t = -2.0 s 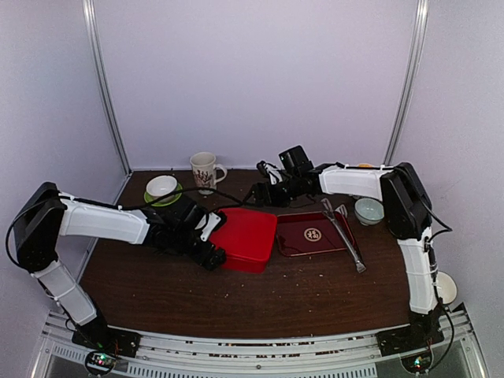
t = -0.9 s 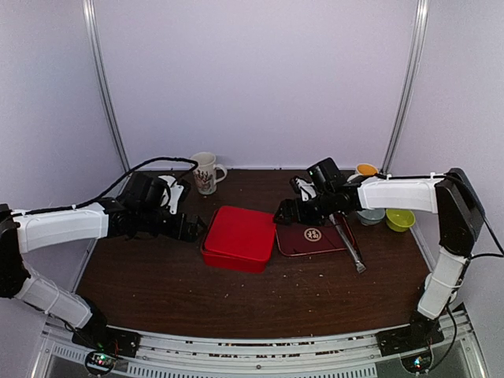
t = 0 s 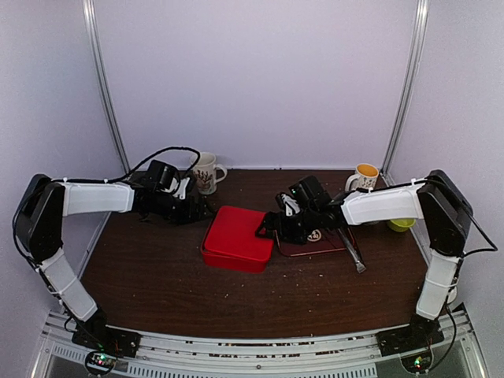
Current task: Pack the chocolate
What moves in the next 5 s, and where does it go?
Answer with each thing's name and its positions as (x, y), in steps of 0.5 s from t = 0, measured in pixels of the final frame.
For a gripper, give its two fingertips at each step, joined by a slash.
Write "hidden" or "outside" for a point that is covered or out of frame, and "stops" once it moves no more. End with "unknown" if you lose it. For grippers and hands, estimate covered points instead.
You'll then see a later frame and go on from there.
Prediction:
red square lid: (240, 233) (236, 232) (235, 232) (235, 232) (240, 236) (247, 241) stops
red square box base: (236, 243) (236, 243) (236, 243) (236, 243) (241, 245) (247, 249) stops
robot's left gripper: (195, 220)/(215, 215) (205, 229)/(219, 225) (207, 232)/(217, 229) (209, 232)/(217, 228) (218, 248)/(226, 244) (201, 249)/(217, 241) (206, 221)/(222, 219) (224, 212)/(237, 212) (229, 217)/(241, 216) (225, 221)/(237, 216) (223, 225)/(233, 220)
robot's right gripper: (256, 234)/(279, 240) (244, 232)/(268, 236) (245, 238)/(267, 241) (246, 239)/(268, 242) (254, 229)/(274, 232) (252, 224)/(273, 223) (267, 232)/(290, 226) (263, 277)/(288, 260) (261, 279)/(278, 248) (250, 276)/(263, 244) (254, 270)/(268, 241)

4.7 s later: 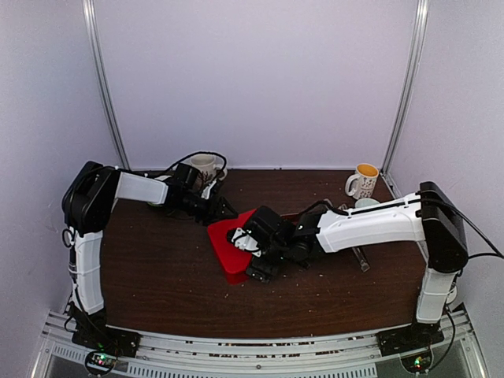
red square lid: (247, 241) (244, 243) (241, 245) (242, 251) (246, 259) stops
red square box base: (247, 249) (244, 251) (241, 253) (242, 259) (246, 266) stops
robot's left gripper: (225, 222)/(236, 217) (220, 228)/(230, 224) (214, 234)/(224, 228) (213, 245)/(222, 238) (217, 259)/(228, 250) (212, 243)/(229, 234) (208, 248)/(224, 242) (214, 247)/(224, 242) (216, 243)/(223, 239) stops
robot's right gripper: (251, 270)/(265, 240) (255, 270)/(269, 241) (261, 276)/(274, 246) (262, 268)/(285, 253) (269, 262)/(285, 268) (261, 253)/(278, 260) (253, 254)/(278, 260) (253, 253)/(279, 258) (254, 251)/(280, 256) (261, 245)/(283, 252) (271, 239)/(286, 247)

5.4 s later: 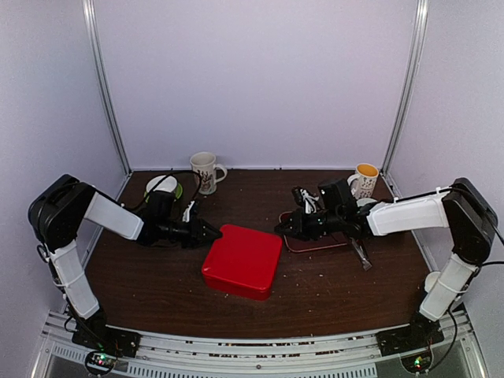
robot's left gripper: (215, 241)/(219, 237) (215, 240)/(220, 236) (205, 241)/(219, 237) (215, 232)/(227, 227) (226, 228)/(230, 226) (222, 232)/(226, 230) (207, 233)/(215, 230) (216, 239)/(217, 239) (221, 232)/(222, 232) (219, 239)/(219, 239) (219, 252)/(219, 252)
robot's right gripper: (275, 230)/(278, 232) (264, 247)/(264, 247) (260, 243)/(260, 243) (259, 243)/(259, 243) (259, 243)/(259, 243) (259, 243)/(259, 243) (260, 242)/(260, 242) (266, 232)/(266, 232) (267, 240)/(267, 240) (266, 248)/(266, 248) (268, 259)/(268, 259)

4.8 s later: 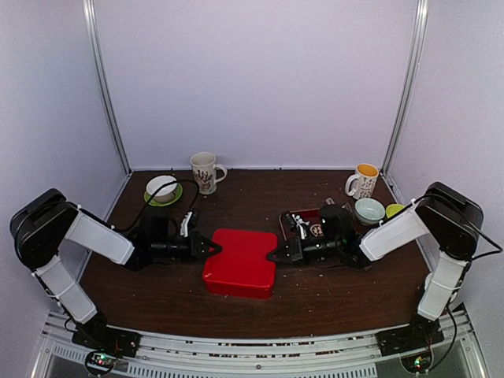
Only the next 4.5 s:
robot's left gripper: (220, 249)/(220, 249) (221, 257)/(221, 257) (219, 268)/(219, 268) (215, 274)/(215, 274) (162, 225)/(183, 222) (118, 198)/(149, 199) (103, 201)/(132, 202) (99, 205)/(127, 205) (100, 209)/(127, 210) (102, 203)/(129, 205)
robot's right gripper: (268, 256)/(268, 256) (268, 259)/(268, 259) (264, 277)/(264, 277) (271, 268)/(271, 268) (317, 212)/(331, 211) (365, 175)/(394, 181) (377, 203)/(406, 204) (375, 205)/(403, 205) (379, 200)/(406, 202) (380, 199)/(407, 201)

